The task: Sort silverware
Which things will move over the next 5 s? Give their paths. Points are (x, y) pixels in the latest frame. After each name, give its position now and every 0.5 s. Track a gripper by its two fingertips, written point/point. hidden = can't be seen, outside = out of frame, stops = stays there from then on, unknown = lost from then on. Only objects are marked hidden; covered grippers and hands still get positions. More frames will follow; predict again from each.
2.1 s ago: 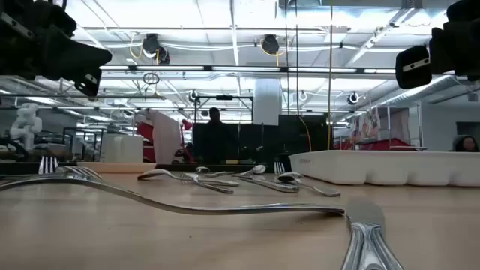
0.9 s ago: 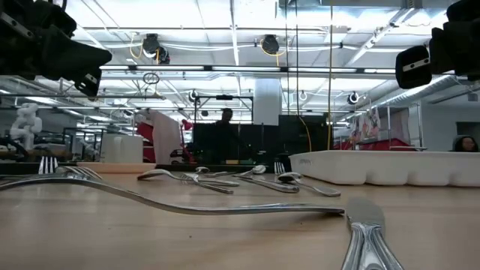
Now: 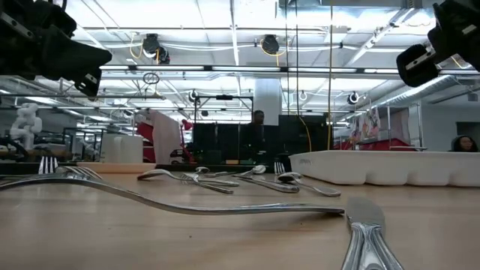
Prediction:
robot's left gripper: (111, 60)/(110, 59) (117, 51)/(117, 50) outside outside outside outside outside (154, 21)/(154, 21) (157, 26)/(158, 25) (152, 33)/(152, 33) (152, 33)/(152, 33)
robot's right gripper: outside/(438, 4) outside outside outside outside (455, 13)/(451, 33) outside outside outside outside outside

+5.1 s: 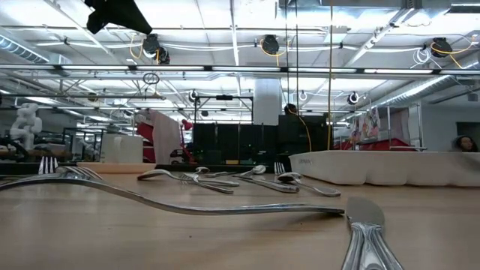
silver table knife: hidden (478, 161) (471, 152) (401, 127) (347, 106) (328, 115) (323, 145) (325, 155) hidden hidden hidden
silver fork: hidden (467, 153) (431, 194) stops
robot's right gripper: outside outside outside (399, 131)/(399, 131) (335, 87)/(335, 87) (329, 129)/(329, 129) (321, 152)/(321, 152) (317, 157)/(329, 162) (345, 107)/(355, 117) outside outside

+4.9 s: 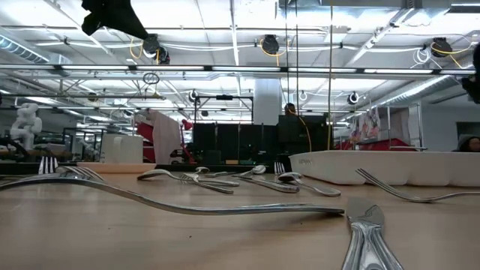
silver spoon: hidden hidden hidden hidden hidden (405, 138) (399, 150) (400, 154) hidden hidden hidden
robot's left gripper: (148, 39)/(148, 38) (148, 39)/(148, 38) (148, 39)/(148, 38) (147, 42)/(147, 42) (147, 42)/(147, 42) (147, 42)/(147, 42) (147, 42)/(147, 42) (147, 42)/(147, 42) (147, 42)/(147, 42) (161, 48)/(162, 48) (190, 133)/(191, 133)
robot's right gripper: outside outside outside (454, 109)/(454, 109) (428, 105)/(428, 105) (420, 151)/(420, 151) (409, 159)/(409, 159) (401, 162)/(407, 162) (355, 110)/(365, 115) (337, 98)/(345, 105) (336, 98)/(344, 105)

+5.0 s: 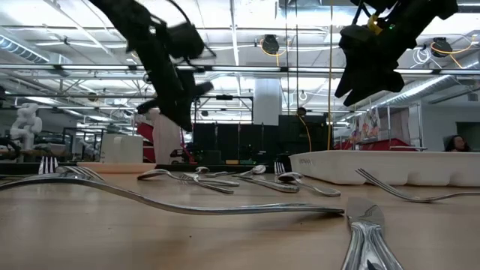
silver spoon: (200, 172) (200, 172) (200, 172) (200, 172) (200, 172) (197, 173) (190, 173) (190, 173) (192, 173) (211, 140) (255, 58)
robot's left gripper: (190, 133)/(191, 133) (211, 136)/(213, 135) (188, 118)/(190, 117) (201, 130)/(205, 129) (191, 151)/(202, 149) (199, 171)/(211, 168) (199, 155)/(210, 154) (186, 159)/(197, 160) (189, 177)/(196, 178) (207, 160)/(208, 160) (272, 51)/(272, 51)
robot's right gripper: (336, 98)/(344, 105) (337, 98)/(343, 105) (343, 103)/(348, 108) (344, 104)/(346, 107) (335, 100)/(339, 104) (334, 101)/(339, 105) (335, 102)/(340, 106) (335, 101)/(340, 105) (335, 102)/(340, 106) (334, 102)/(341, 105) (319, 53)/(324, 60)

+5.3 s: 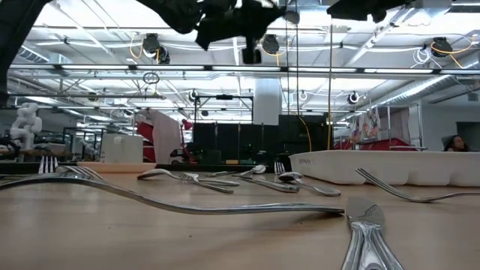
silver spoon: (282, 9) hidden hidden hidden hidden hidden hidden (372, 46) (396, 110) (399, 126) hidden
robot's left gripper: (285, 5)/(285, 5) outside outside outside outside outside (279, 12)/outside (259, 59)/(260, 43) (258, 61)/(259, 45) stops
robot's right gripper: (324, 13)/(328, 16) outside outside outside outside outside outside (402, 41)/(402, 41) (413, 92)/(413, 92) (412, 106)/(412, 106) (413, 105)/(413, 105)

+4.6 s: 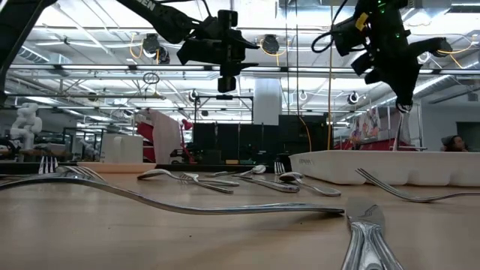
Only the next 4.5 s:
silver spoon: (400, 127) hidden hidden hidden hidden (409, 133) (457, 138) (466, 138) (438, 137) (426, 150)
robot's left gripper: (256, 63)/(257, 47) (256, 62)/(257, 47) (257, 69)/(258, 55) (257, 71)/(259, 56) (257, 71)/(259, 56) (256, 72)/(258, 58) stops
robot's right gripper: (409, 103)/(409, 103) (417, 108)/(417, 108) outside outside (420, 81)/(420, 81) (412, 108)/(412, 108) (450, 118)/(450, 118) (463, 120)/(463, 120) (420, 113)/(420, 113) (413, 133)/(413, 133)

